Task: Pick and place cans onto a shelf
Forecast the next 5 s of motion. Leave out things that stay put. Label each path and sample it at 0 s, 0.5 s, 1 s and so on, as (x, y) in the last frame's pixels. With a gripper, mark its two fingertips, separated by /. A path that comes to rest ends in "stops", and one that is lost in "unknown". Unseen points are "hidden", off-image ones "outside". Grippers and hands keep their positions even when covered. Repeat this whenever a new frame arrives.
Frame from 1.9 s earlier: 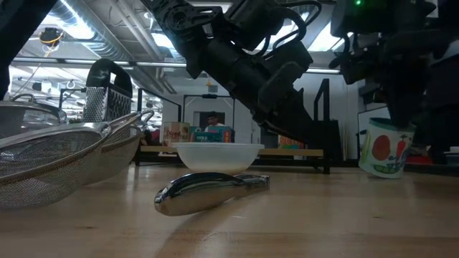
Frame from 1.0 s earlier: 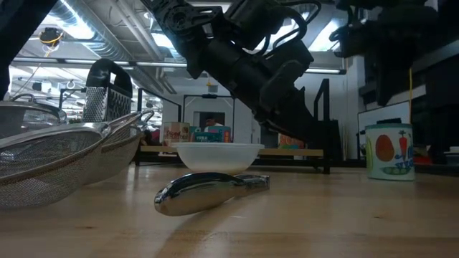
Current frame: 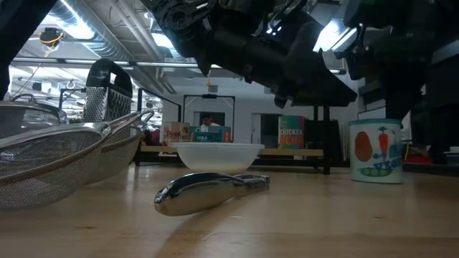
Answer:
white mixed vegetables can: (376, 151) (373, 151) (372, 151) (372, 151) (355, 150) (350, 150) stops
robot's left gripper: (349, 100)/(356, 96) (373, 60)/(382, 51) (386, 44)/(397, 32) (390, 40)/(402, 28) (390, 41)/(402, 28) (359, 82)/(369, 77) (371, 70)/(384, 64) (369, 69)/(381, 64) (363, 80)/(375, 76) (360, 101)/(373, 100) (361, 110)/(373, 109)
robot's right gripper: (392, 127)/(393, 131) (384, 114)/(384, 120) (388, 96)/(386, 106) (391, 121)/(390, 124) (382, 132)/(382, 139) (383, 119)/(381, 129) (381, 121)/(379, 130) (386, 125)/(384, 134) stops

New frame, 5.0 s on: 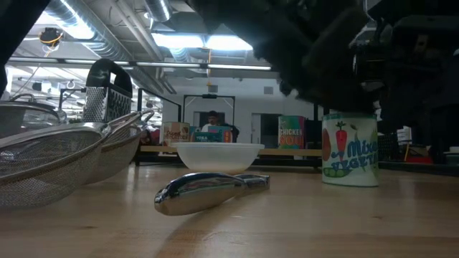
white mixed vegetables can: (350, 150) (349, 150) (343, 150) (317, 86) (272, 47) (257, 77) (254, 103) (253, 116) (251, 129) stops
robot's left gripper: (361, 110)/(373, 109) (359, 122)/(370, 122) (362, 119)/(363, 119) (339, 58)/(339, 58) (276, 15)/(276, 15) (259, 54)/(259, 54) (266, 104)/(266, 104) (260, 115)/(260, 115) (259, 116)/(260, 116) (259, 116)/(260, 116) (262, 89)/(263, 88)
robot's right gripper: (385, 125)/(384, 134) (385, 125)/(384, 134) (387, 120)/(385, 130) (390, 100)/(387, 110) stops

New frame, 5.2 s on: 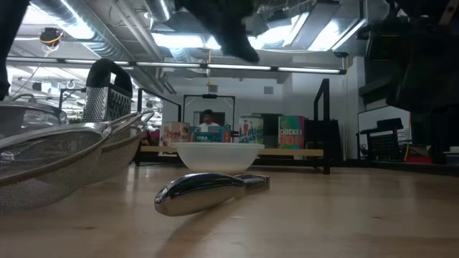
pale pink Saucy can: hidden hidden hidden hidden hidden (366, 32) (264, 52) (248, 116) (247, 133) stops
robot's left gripper: (259, 62)/(260, 60) (228, 38)/(227, 34) (247, 58)/(246, 52) (249, 50)/(248, 44) (207, 9)/(204, 2) (172, 45)/(167, 39) (167, 51)/(162, 44) stops
robot's right gripper: (407, 92)/(402, 104) outside outside outside outside (355, 25)/(354, 26) (260, 41)/(261, 41) (249, 109)/(249, 109) (249, 119)/(249, 120) (247, 124)/(247, 125) (247, 125)/(247, 125)

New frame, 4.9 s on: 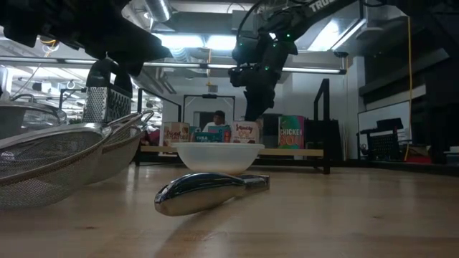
robot's right gripper: (247, 125)/(247, 125) (246, 124)/(248, 125) (250, 117)/(251, 118) (249, 70)/(250, 73) outside outside outside outside outside outside (419, 114)/(416, 115)

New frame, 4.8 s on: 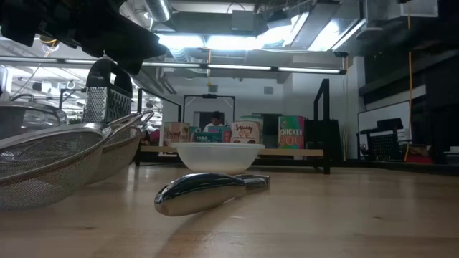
green and red spaghetti can: hidden (394, 141) (367, 140) (367, 144) (367, 147) (362, 147) (364, 147) (348, 147) (334, 148) stops
robot's right gripper: outside (357, 111)/(354, 111) (338, 106)/(333, 105) (341, 102)/(323, 101) (326, 66)/(307, 67) (324, 105)/(306, 105) (330, 113)/(318, 113) (308, 105)/(308, 105) (336, 121)/(336, 121) (334, 122)/(338, 122) (335, 91)/(338, 92)

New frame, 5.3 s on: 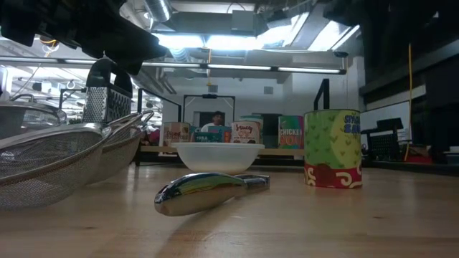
green and red spaghetti can: (333, 148) (333, 148) (335, 149) (335, 149) (316, 136) (280, 106) (285, 123) (287, 129) stops
robot's right gripper: (380, 68)/(368, 70) (372, 95)/(357, 94) (361, 97)/(347, 98) (367, 124)/(352, 123) (336, 113)/(333, 113) (286, 69)/(286, 70) (285, 102)/(285, 102) (287, 114)/(287, 114) (287, 115)/(287, 115) (287, 114)/(287, 114) (294, 46)/(293, 48)

